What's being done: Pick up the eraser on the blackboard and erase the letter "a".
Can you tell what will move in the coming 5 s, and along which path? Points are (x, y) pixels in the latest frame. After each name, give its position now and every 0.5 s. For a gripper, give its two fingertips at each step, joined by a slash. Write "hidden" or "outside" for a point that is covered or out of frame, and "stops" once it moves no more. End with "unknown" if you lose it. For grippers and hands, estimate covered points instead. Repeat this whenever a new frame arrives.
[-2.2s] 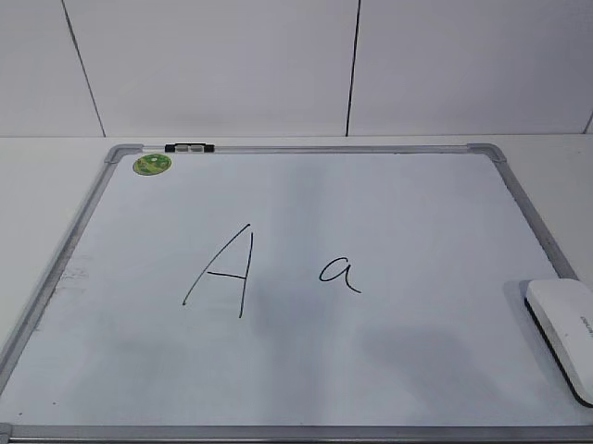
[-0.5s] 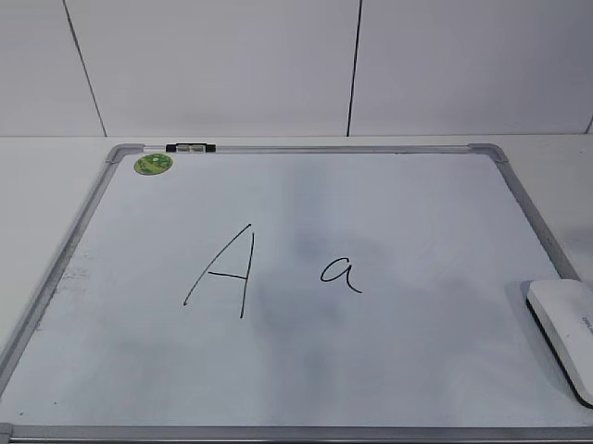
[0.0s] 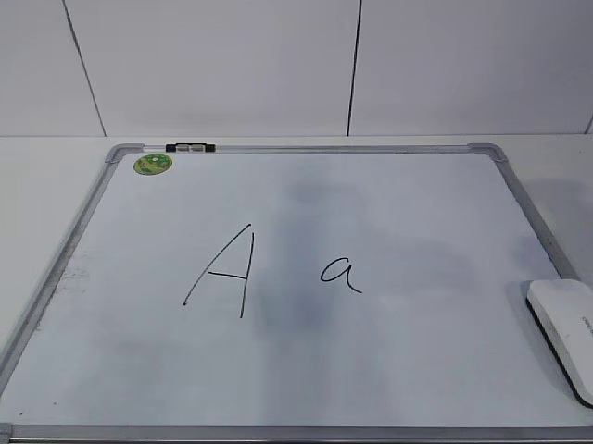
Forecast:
white board eraser: (580, 339) (580, 339) (580, 339) (580, 339) (580, 339) (580, 339) (580, 339) (581, 339) (582, 334) (579, 281) (518, 249)
right gripper: outside outside (581, 335)/(591, 326) (565, 344)/(591, 334) (554, 348)/(591, 338) (547, 350)/(591, 341) (551, 349)/(591, 339) (551, 348)/(591, 339) (551, 344)/(591, 335) (550, 288)/(591, 276) (485, 255)/(550, 237)

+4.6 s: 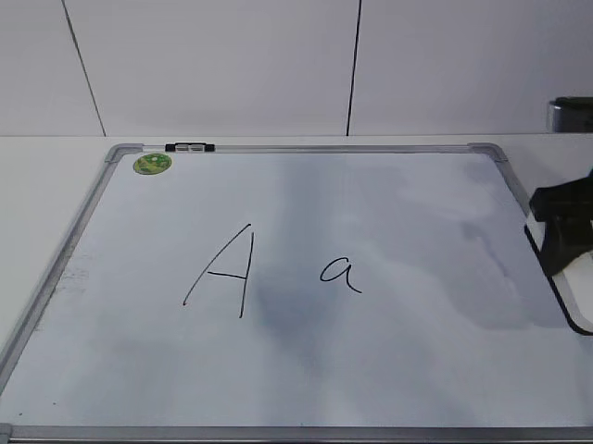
white board eraser: (578, 268) (503, 244) (436, 248) (421, 249) (420, 256) (418, 257) (409, 266) (404, 270) (404, 269) (403, 268) (397, 266)
left gripper: outside outside outside outside outside outside (0, 241)/(7, 230) (20, 272)/(44, 266) (29, 274)/(51, 269) (39, 276)/(59, 271) (42, 276)/(59, 272)
right gripper: (549, 275)/(591, 262) (468, 250)/(539, 231) (404, 256)/(473, 231) (390, 257)/(457, 232) (389, 265)/(454, 239) (386, 265)/(452, 240) (378, 275)/(442, 250) (374, 278)/(437, 254) (374, 278)/(437, 254) (373, 278)/(436, 253) (367, 274)/(429, 250)

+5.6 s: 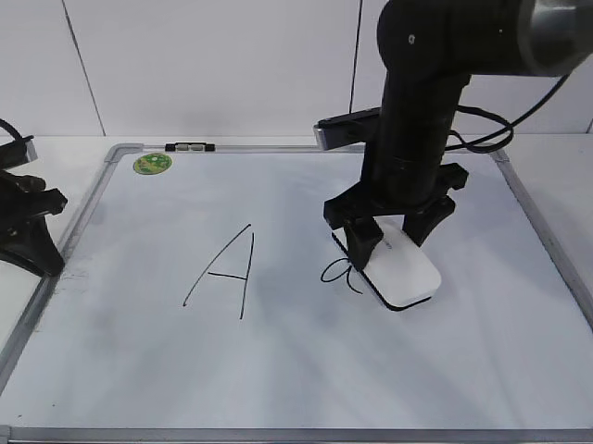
white board eraser: (387, 262) (387, 269) (374, 274) (363, 279) (382, 270) (445, 240) (508, 210) (549, 203) (551, 238) (553, 270) (554, 281)
right gripper: (359, 269)/(419, 246) (360, 278)/(415, 253) (347, 284)/(402, 256) (336, 289)/(391, 261) (353, 280)/(411, 253) (413, 248)/(478, 225) (472, 217)/(546, 197) (513, 209)/(590, 193) (518, 244)/(591, 229) (524, 276)/(591, 262) (525, 286)/(591, 273)

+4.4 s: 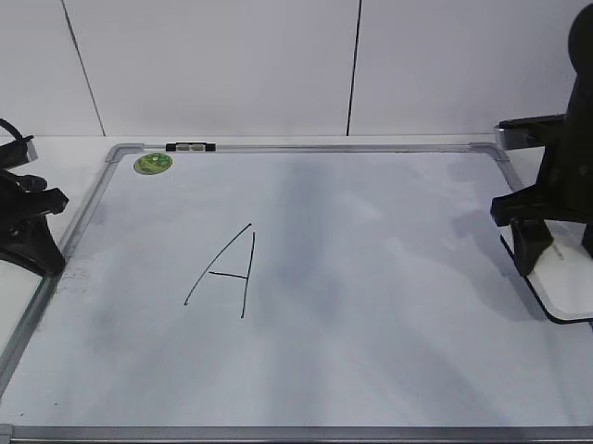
white board eraser: (553, 269) (554, 280) (554, 287) (551, 285) stops
left gripper: (44, 276)/(58, 274) (44, 275)/(58, 274) (44, 275)/(58, 274) (44, 275)/(58, 274) (44, 275)/(58, 274) (44, 275)/(58, 274) (38, 282)/(69, 274) (27, 226)/(61, 217) outside outside outside
right gripper: (524, 275)/(591, 261) (525, 285)/(591, 272) (524, 293)/(591, 280) (520, 291)/(591, 281) (516, 289)/(589, 281) (515, 289)/(590, 282) (516, 285)/(589, 279) (520, 240)/(591, 235) outside outside outside

